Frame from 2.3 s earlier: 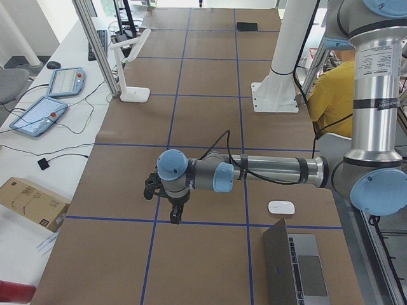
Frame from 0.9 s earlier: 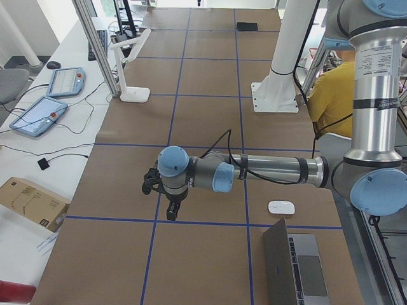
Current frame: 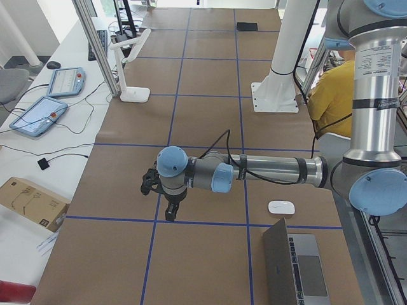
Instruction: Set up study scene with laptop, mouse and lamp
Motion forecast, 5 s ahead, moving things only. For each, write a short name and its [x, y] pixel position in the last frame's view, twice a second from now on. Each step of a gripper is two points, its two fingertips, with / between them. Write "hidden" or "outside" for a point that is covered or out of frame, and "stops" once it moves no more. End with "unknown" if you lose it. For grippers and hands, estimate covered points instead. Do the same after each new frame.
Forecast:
robot's left gripper: [173, 217]/[180, 195] [173, 219]/[180, 197] [170, 224]/[176, 201] [178, 231]/[182, 207] [187, 244]/[184, 218] [218, 263]/[204, 238] [261, 256]/[237, 239] [305, 249]/[276, 239] [316, 255]/[289, 250] [316, 273]/[291, 269] [315, 275]/[293, 273]

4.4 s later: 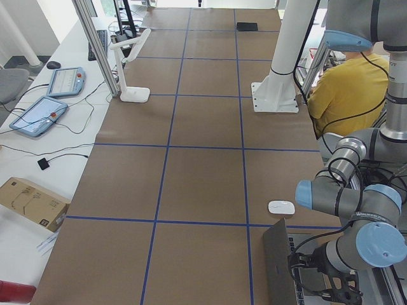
gray laptop: [293, 267] [293, 267] [293, 267] [293, 267] [293, 267] [291, 266] [277, 265] [263, 264] [228, 251] [193, 238] [175, 208]
robot's left gripper: [316, 271]/[291, 268] [315, 275]/[293, 273] [308, 274]/[290, 272] [302, 274]/[288, 273] [302, 274]/[289, 274] [293, 273]/[291, 273] [282, 271]/[281, 271] [262, 268]/[262, 268] [219, 249]/[218, 248] [174, 212]/[174, 212] [145, 165]/[145, 165]

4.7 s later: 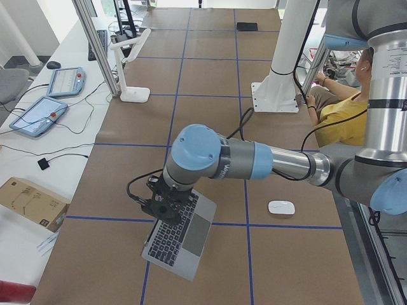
gray laptop: [179, 233] [172, 191] [165, 149] [162, 116] [171, 105] [180, 94] [185, 94] [186, 94] [185, 94] [182, 96] [180, 97]
robot's left gripper: [159, 193]/[158, 192] [139, 146]/[138, 146] [137, 105]/[137, 104] [149, 80]/[148, 80] [163, 68]/[162, 68] [172, 63]/[171, 63] [174, 64]/[174, 64] [172, 66]/[172, 66] [168, 70]/[168, 70] [166, 72]/[166, 72] [164, 74]/[164, 74]

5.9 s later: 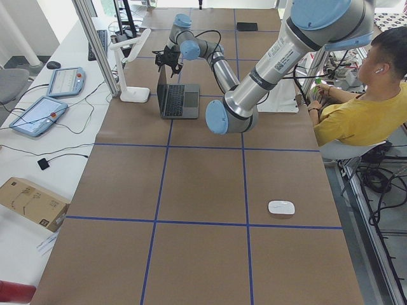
robot's left gripper: [171, 77]/[160, 71] [180, 78]/[166, 68] [187, 94]/[177, 81] [188, 117]/[185, 104] [184, 139]/[188, 127] [170, 173]/[180, 157] [172, 205]/[183, 185] [175, 208]/[185, 188] [179, 213]/[189, 192] [183, 219]/[192, 198] [184, 221]/[192, 199]
robot's right gripper: [201, 11]/[200, 6] [201, 11]/[200, 6] [200, 11]/[200, 6] [200, 10]/[200, 5] [199, 9]/[198, 4] [205, 8]/[205, 3] [216, 10]/[215, 5] [227, 13]/[229, 9] [225, 12]/[231, 8] [222, 10]/[231, 8] [224, 7]/[235, 7]

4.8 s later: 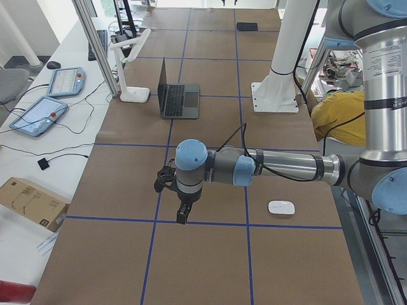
robot's left gripper: [184, 220]/[192, 199] [185, 222]/[194, 200] [188, 228]/[196, 206] [201, 238]/[204, 214] [204, 238]/[207, 215] stops
robot's right gripper: [224, 8]/[234, 7] [224, 7]/[234, 8] [224, 7]/[235, 6] [227, 6]/[236, 5] [229, 10]/[239, 8] [232, 17]/[242, 13] [235, 22]/[244, 17] [237, 24]/[245, 19] [237, 25]/[245, 20] [238, 26]/[244, 21] [239, 25]/[239, 24]

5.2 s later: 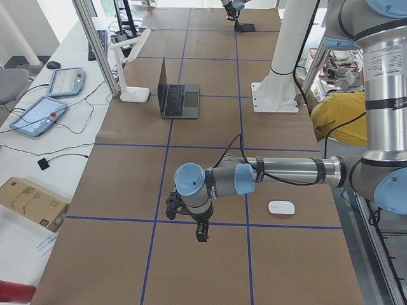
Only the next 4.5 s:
black mouse pad: [244, 27] [229, 32] [214, 37] [203, 44] [199, 55] [197, 65] [193, 71] [191, 73] stops
robot's right gripper: [237, 25]/[237, 25] [227, 27]/[227, 27] [211, 29]/[211, 29] [198, 39]/[198, 39] [194, 52]/[194, 52] [190, 59]/[190, 59] [184, 65]/[184, 65] [182, 71]/[182, 71] [180, 74]/[181, 74] [179, 74]/[185, 75]

